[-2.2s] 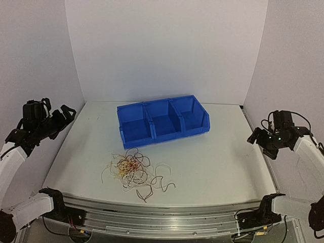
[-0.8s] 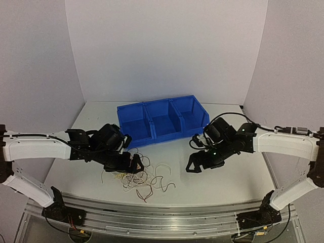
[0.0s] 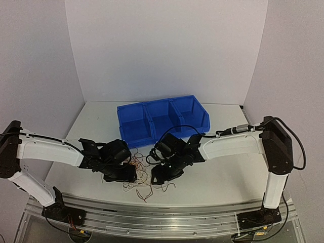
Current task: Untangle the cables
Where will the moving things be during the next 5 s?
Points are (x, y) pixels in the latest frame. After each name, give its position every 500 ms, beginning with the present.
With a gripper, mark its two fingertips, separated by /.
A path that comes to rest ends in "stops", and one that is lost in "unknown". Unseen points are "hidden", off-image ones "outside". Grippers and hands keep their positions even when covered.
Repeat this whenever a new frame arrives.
tangled bundle of cables: (132, 170) (132, 170) (130, 165) (118, 160) (101, 163) (94, 162) (91, 162) (99, 162) (105, 161) stops
red cable: (148, 180) (148, 180) (145, 172) (149, 155) (174, 146) (201, 143) (220, 139) (221, 130) (217, 122) (214, 117) (214, 117)
white cable: (136, 175) (136, 175) (134, 169) (122, 162) (103, 165) (97, 165) (94, 165) (101, 163) (107, 162) stops
robot's left gripper: (120, 178)/(136, 178) (117, 178)/(134, 178) (130, 170)/(131, 170) (98, 148)/(99, 148) (84, 148)/(84, 148) (77, 148)/(78, 148) (73, 152)/(73, 152) (89, 150)/(89, 150) (103, 140)/(122, 141) (160, 142)/(174, 153) (169, 157)/(178, 163)
robot's right gripper: (153, 183)/(163, 179) (155, 181)/(157, 181) (159, 179)/(159, 179) (192, 139)/(192, 139) (243, 119)/(244, 119) (282, 116)/(283, 116) (292, 100)/(292, 100) (293, 76)/(293, 76) (260, 66)/(260, 66) (255, 61)/(255, 61) (255, 61)/(255, 61)

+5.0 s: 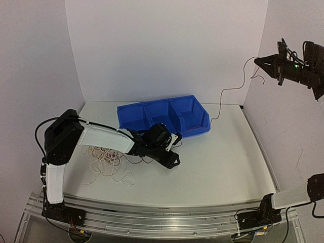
red cable: (214, 117) (214, 117) (221, 112) (228, 105) (192, 115) (145, 119) (135, 121) (133, 126) (132, 130) stops
robot's left gripper: (169, 157)/(178, 163) (172, 154)/(172, 154) (209, 113)/(209, 113) (227, 77)/(227, 77) (189, 102)/(189, 102) (136, 100)/(136, 100) (136, 106)/(136, 106) (127, 110)/(141, 108) (111, 95)/(130, 91) (89, 113)/(109, 106) (83, 135)/(103, 128)
robot's right gripper: (255, 61)/(255, 61) (256, 62)/(256, 62) (248, 90)/(248, 90) (243, 103)/(243, 104) (207, 114)/(207, 114) (157, 110)/(158, 110) (137, 115)/(137, 115) (134, 115)/(134, 115) (133, 118)/(133, 118) (127, 124)/(136, 124) (125, 112)/(139, 114)

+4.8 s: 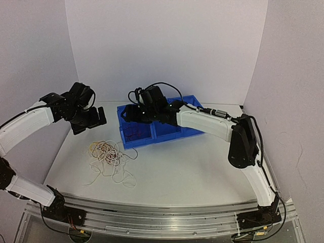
tangled bundle of cables: (107, 159) (107, 159) (111, 161) (119, 164) (142, 169) (148, 169) (141, 167) (127, 165) (120, 166) (124, 163) (129, 153)
white cable: (109, 161) (109, 161) (112, 161) (120, 163) (143, 167) (151, 167) (160, 159) (183, 145) (196, 137) (197, 157) (192, 168)
robot's left gripper: (85, 128)/(105, 121) (83, 151)/(103, 144) (100, 155)/(113, 149) (115, 154)/(115, 153) (147, 156)/(147, 156) (153, 158)/(153, 158) (134, 158)/(134, 158) (110, 154)/(110, 154) (105, 158)/(105, 158) (117, 152)/(117, 152) (127, 134)/(127, 134)
robot's right gripper: (123, 115)/(136, 117) (137, 132)/(153, 131) (151, 143)/(166, 141) (151, 151)/(164, 148) (149, 157)/(162, 153) (158, 155)/(161, 155) (203, 135)/(203, 135) (263, 108)/(263, 108) (294, 96)/(294, 96) (259, 106)/(260, 106) (233, 145)/(245, 145)

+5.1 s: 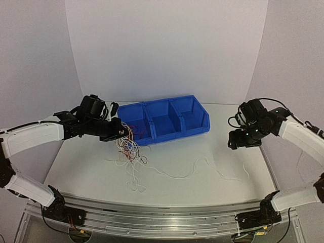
tangled bundle of cables: (130, 151) (129, 152) (127, 152) (125, 151) (125, 153) (128, 156) (128, 159) (128, 157) (127, 156) (127, 152) (125, 151)
white cable: (191, 170) (183, 175) (178, 174) (176, 175) (176, 174) (178, 168) (181, 175) (178, 177) (173, 174) stops
robot's left gripper: (128, 133)/(128, 133) (127, 134)/(128, 134) (126, 135)/(127, 134) (124, 133)/(125, 133) (118, 135)/(118, 135) (110, 139)/(110, 139) (121, 140)/(121, 140) (125, 140)/(125, 140) (126, 141)/(126, 140) (127, 134)/(127, 134) (124, 133)/(124, 133)
robot's right gripper: (228, 145)/(245, 143) (167, 177)/(175, 163) (142, 175)/(145, 163) (138, 173)/(140, 167) (152, 165)/(152, 165) (179, 161)/(179, 161) (174, 181)/(174, 181) (162, 184)/(164, 181) (153, 183)/(155, 180) (149, 184)/(151, 178) (150, 178)/(150, 178)

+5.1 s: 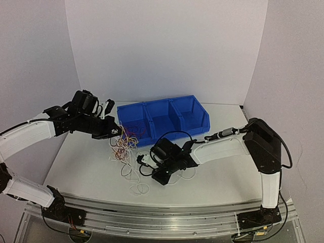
tangled bundle of cables: (125, 151) (111, 153) (108, 155) (112, 159) (114, 161) (116, 162) stops
white cable: (172, 174) (227, 152) (245, 141) (213, 112) (177, 90) (180, 83) (171, 90) (161, 107) (165, 119) (165, 123) (165, 127)
robot's left gripper: (122, 132)/(122, 132) (101, 129)/(101, 129) (99, 134)/(99, 134) (107, 141)/(107, 141) (111, 145)/(111, 145) (115, 149)/(115, 149) (116, 149)/(117, 149) (116, 150)/(116, 150) (114, 152)/(114, 152) stops
robot's right gripper: (154, 177)/(154, 177) (235, 134)/(235, 134) (241, 122)/(241, 122) (208, 70)/(208, 70) (186, 34)/(186, 34) (191, 19)/(191, 19) (191, 18)/(191, 18) (155, 56)/(155, 56) (163, 97)/(163, 97) (155, 106)/(155, 106) (155, 119)/(162, 117)

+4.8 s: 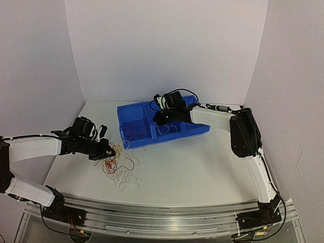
tangled bundle of cables: (116, 165) (118, 165) (129, 168) (135, 171) (139, 170) (154, 166) (158, 168) (159, 168) (161, 168) (164, 168) (164, 170)
robot's left gripper: (115, 153)/(115, 153) (116, 153)/(116, 153) (131, 153)/(132, 153) (138, 152)/(138, 152) (137, 152)/(138, 152) (122, 152)/(137, 149) (152, 161)/(169, 165) (161, 158)/(180, 158) (151, 160)/(169, 163) (167, 159)/(184, 158) (165, 162)/(179, 159)
robot's right gripper: (156, 119)/(159, 118) (157, 114)/(169, 111) (151, 154)/(161, 152) (141, 168)/(149, 167) (150, 162)/(150, 162) (181, 146)/(181, 146) (181, 144)/(181, 144) (180, 143)/(180, 143) (182, 141)/(182, 141) (181, 143)/(181, 143) (184, 139)/(184, 139)

